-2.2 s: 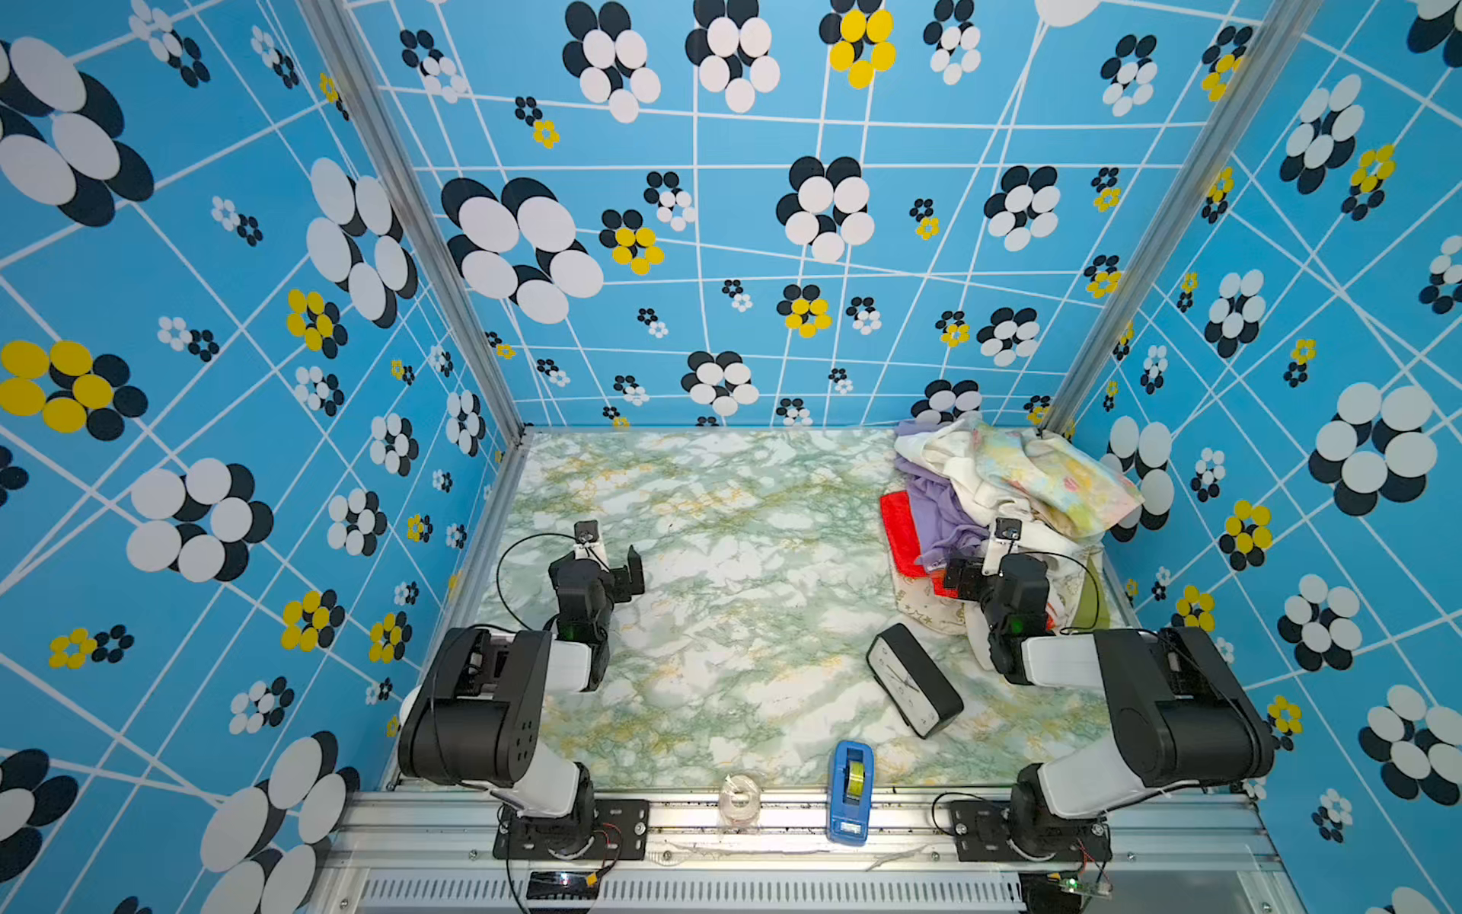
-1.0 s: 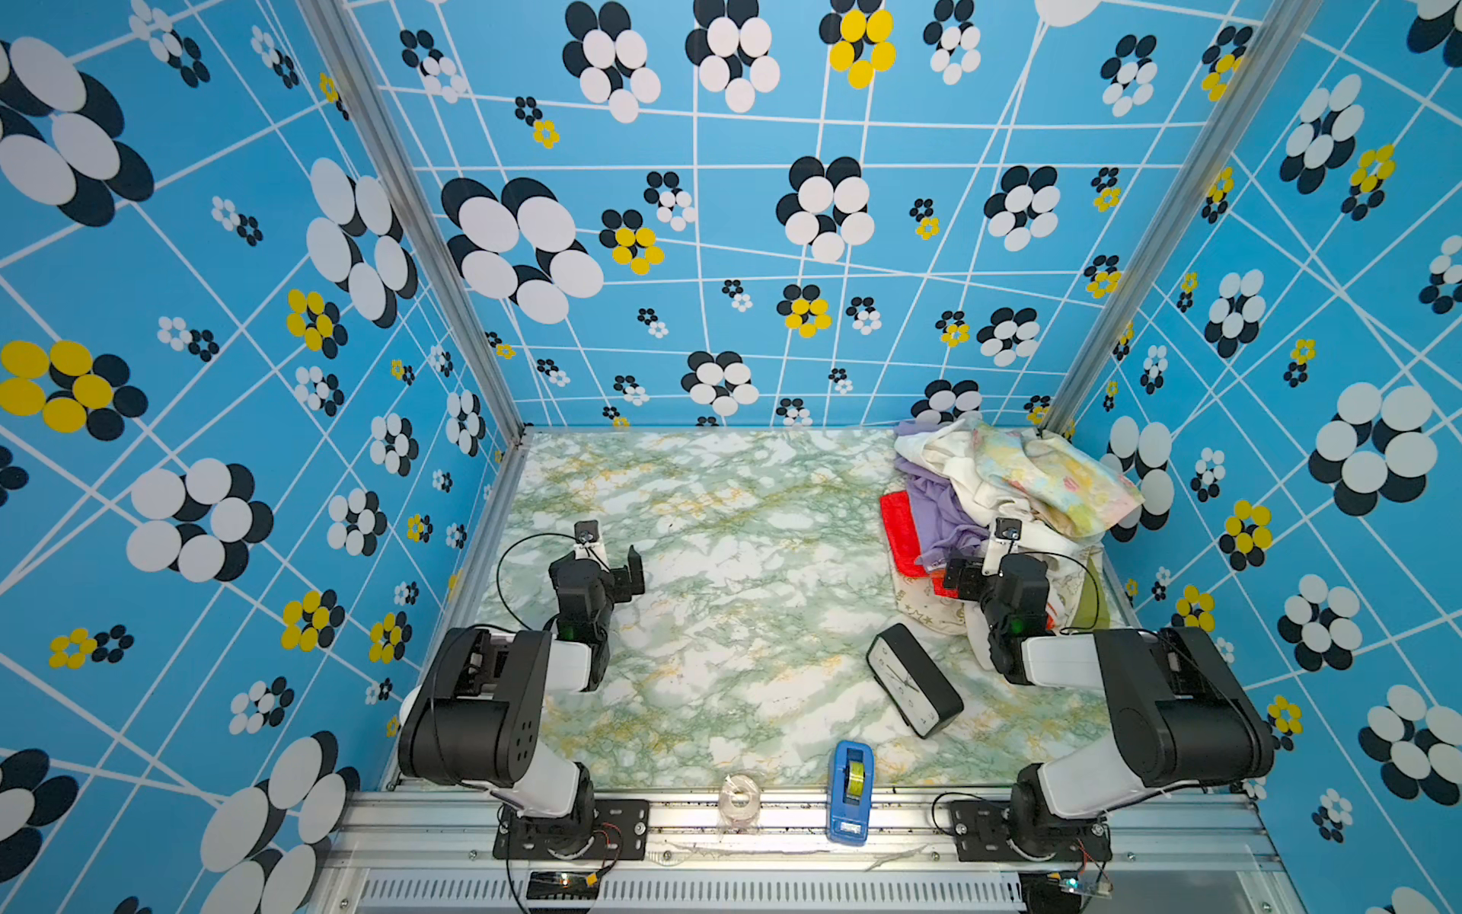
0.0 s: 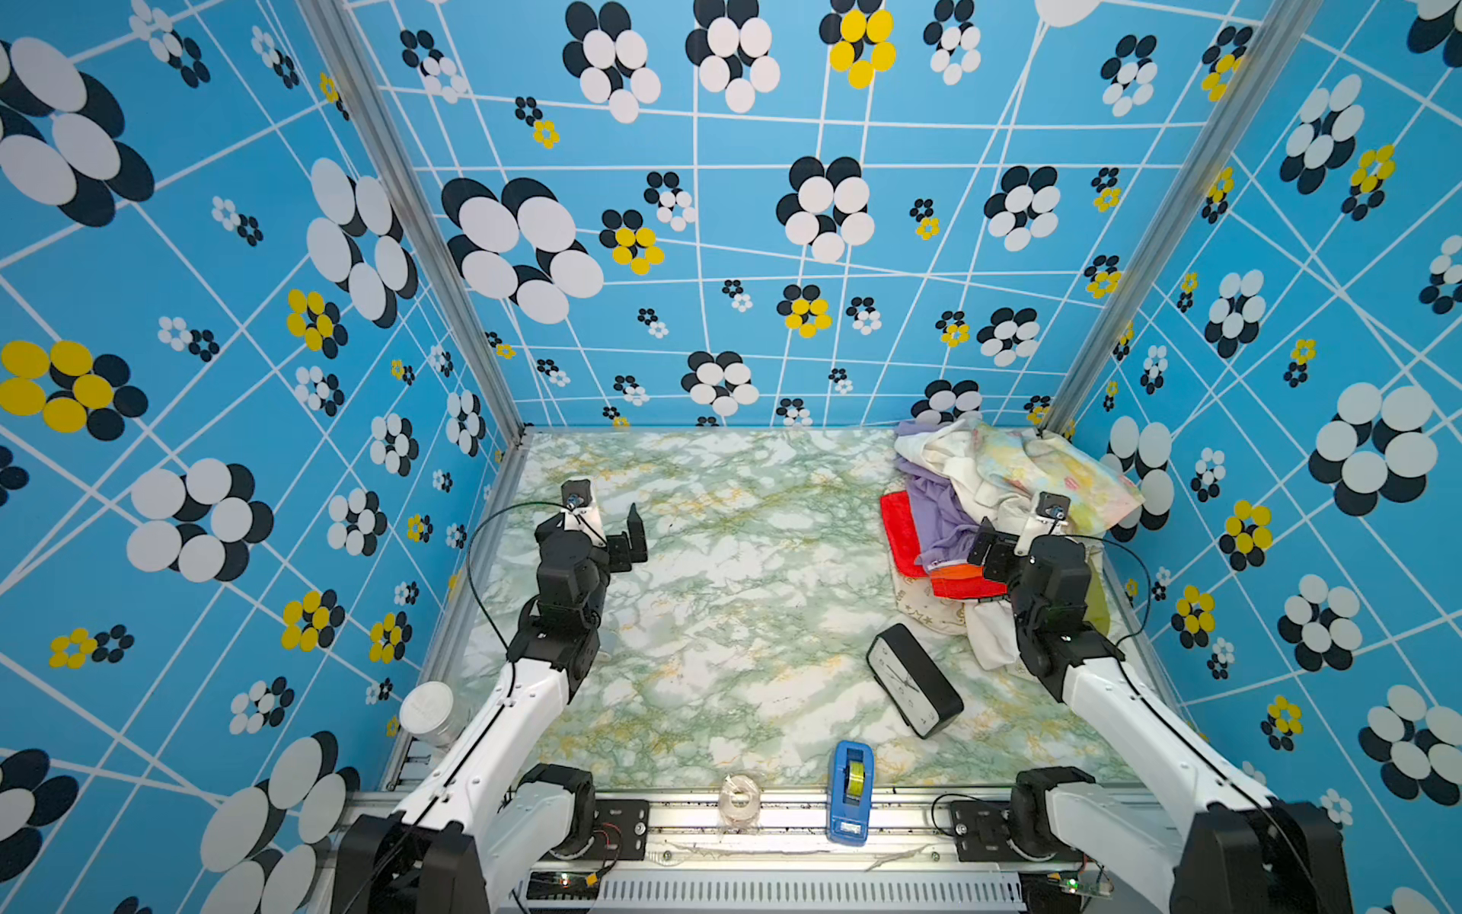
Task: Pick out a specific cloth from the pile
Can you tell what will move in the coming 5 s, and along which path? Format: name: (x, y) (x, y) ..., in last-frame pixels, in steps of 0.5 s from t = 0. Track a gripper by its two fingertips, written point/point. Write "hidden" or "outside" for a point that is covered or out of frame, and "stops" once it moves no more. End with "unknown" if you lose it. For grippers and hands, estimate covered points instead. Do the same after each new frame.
robot's left gripper: (570, 510)/(633, 507) (604, 529)/(666, 530) (621, 554)/(682, 557) stops
robot's right gripper: (986, 521)/(1049, 534) (976, 514)/(1038, 523) (946, 527)/(984, 527) (937, 519)/(965, 519) (932, 513)/(956, 512) (931, 505)/(953, 502) (932, 503)/(955, 498) (932, 508)/(951, 504) (934, 502)/(954, 497) (946, 505)/(948, 504) (960, 485)/(961, 485)

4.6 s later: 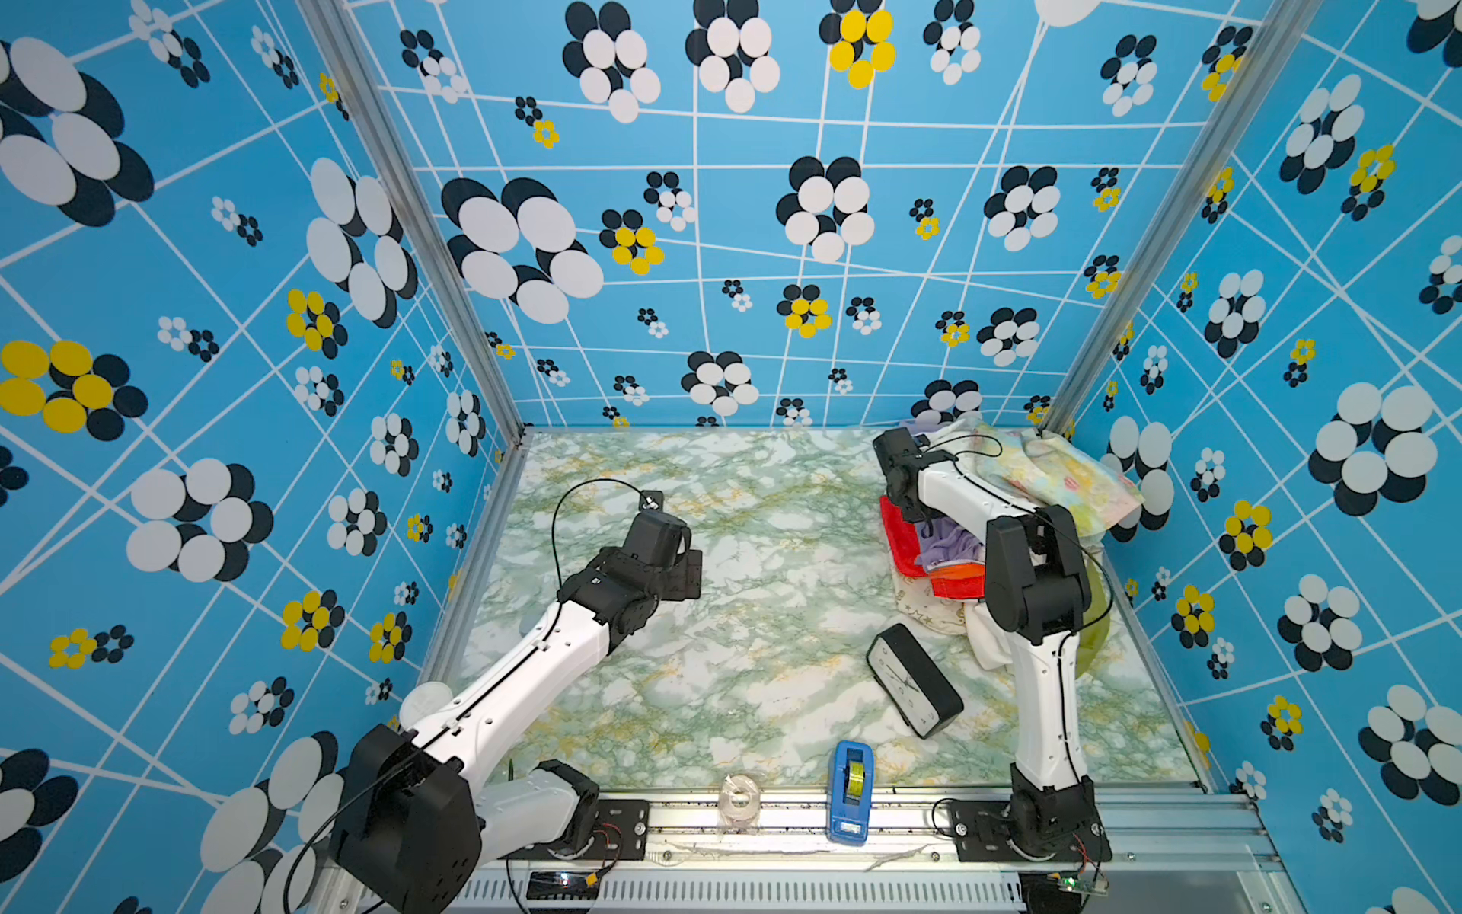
purple cloth: (939, 503) (943, 500) (948, 495) (954, 488) (958, 480) (957, 475) (952, 468) (939, 453) (922, 432) (842, 439) (733, 456)
robot's left gripper: (628, 560)/(689, 562) (623, 554)/(685, 556) (610, 553)/(675, 552) (604, 557)/(669, 554) (601, 558)/(667, 555) (600, 560)/(666, 557) (597, 560)/(664, 555) (595, 559)/(662, 554) (593, 561)/(660, 555) (577, 570)/(645, 563) (535, 584)/(609, 571)
robot's right gripper: (947, 504)/(948, 504) (971, 469)/(972, 469) (993, 444)/(994, 443) (1009, 421)/(1011, 421) (1015, 403)/(1016, 403) (1011, 389)/(1012, 389) (1003, 370)/(1005, 370) (996, 339)/(997, 339) (975, 306)/(976, 306) (859, 311)/(860, 310) (735, 346)/(736, 346)

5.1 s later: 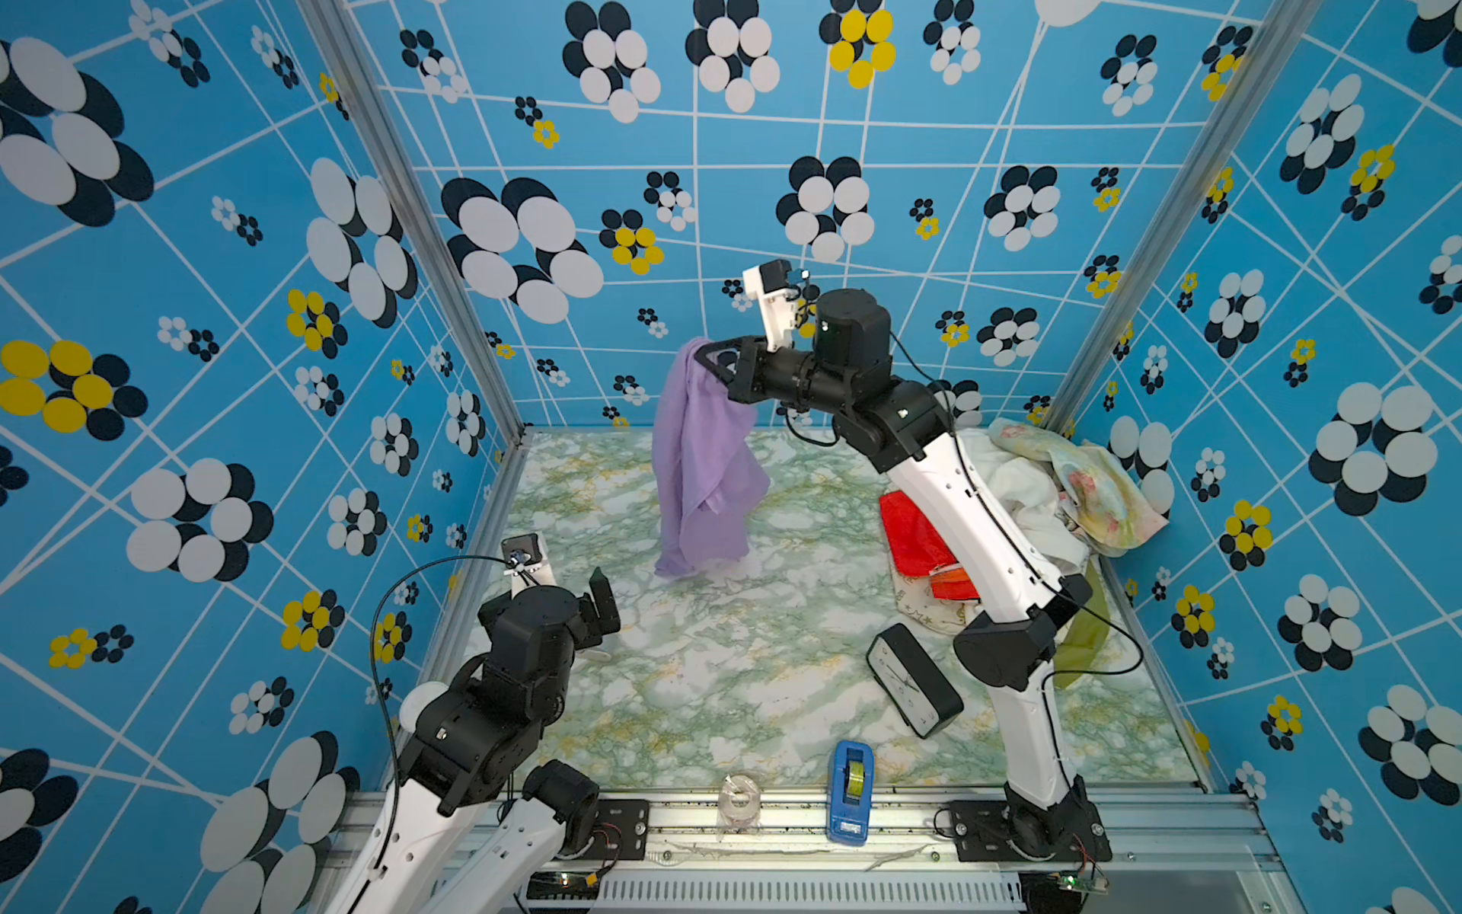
purple cloth: (706, 459) (624, 478) (620, 518) (624, 532) (625, 543) stops
robot's left gripper: (525, 588)/(599, 572) (516, 596)/(591, 578) (514, 601)/(589, 584) (514, 605)/(589, 587) (512, 605)/(587, 587) (514, 605)/(589, 587) (517, 605)/(591, 588) (517, 609)/(591, 591) (519, 592)/(595, 578) (553, 565)/(625, 560) (549, 575)/(611, 564)
robot's right gripper: (697, 352)/(698, 352) (611, 384)/(612, 384) (605, 418)/(605, 419) (609, 446)/(609, 446) (610, 500)/(611, 500) (612, 527)/(625, 531) (607, 533)/(629, 540) (589, 503)/(618, 510) (626, 484)/(663, 476) (815, 487)/(863, 479) (947, 524)/(1011, 524)

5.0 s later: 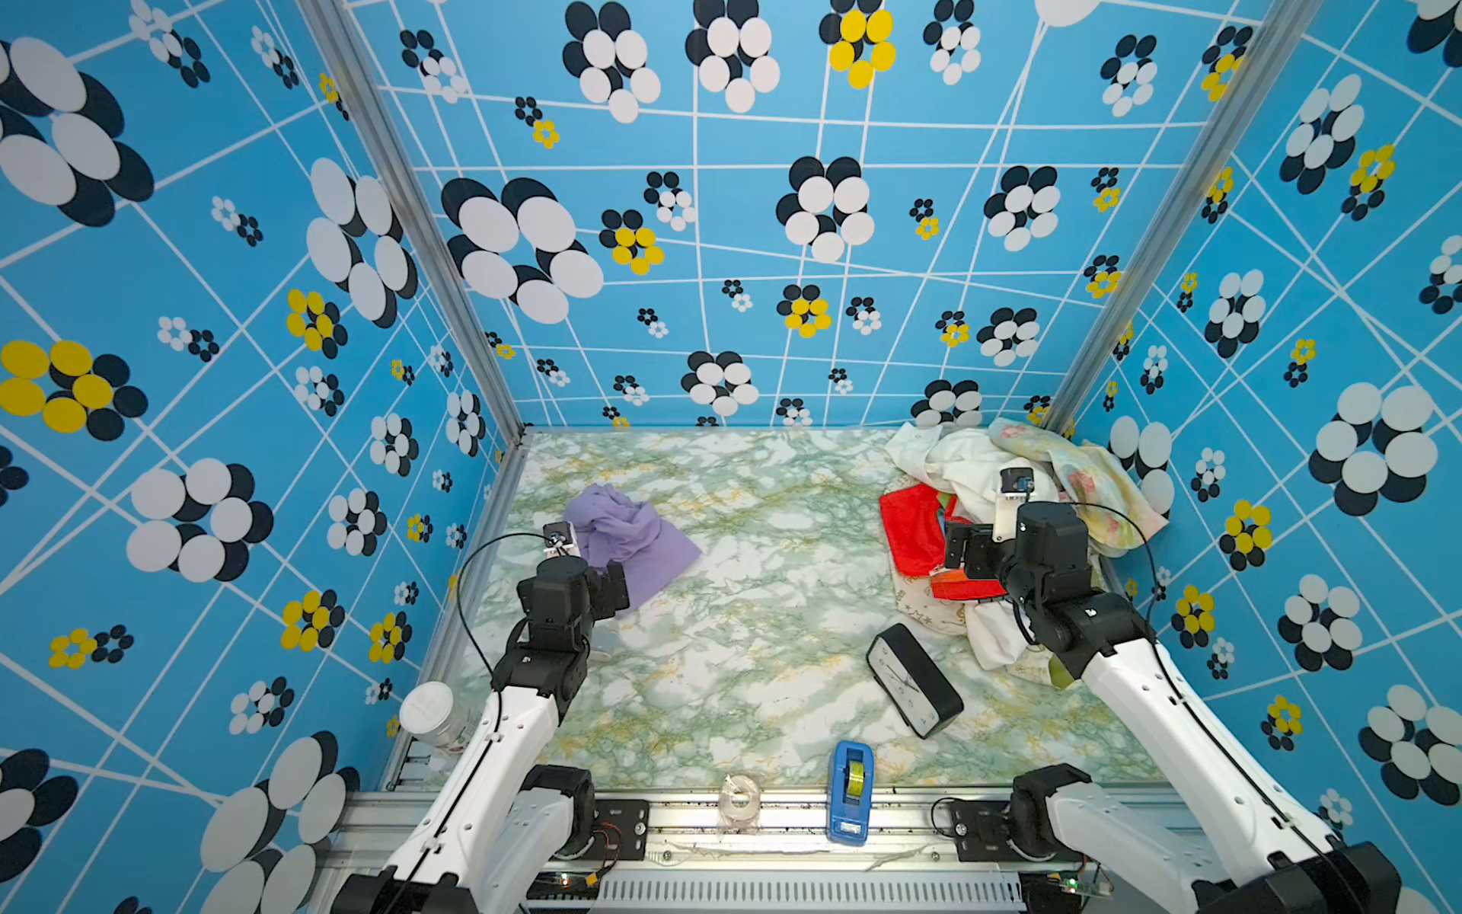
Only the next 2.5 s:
robot's left gripper: (549, 575)/(611, 564) (562, 562)/(621, 556) (571, 557)/(628, 554) (578, 561)/(632, 558) stops
robot's right gripper: (947, 524)/(1011, 524) (966, 555)/(1024, 564) (966, 542)/(1022, 554) stops

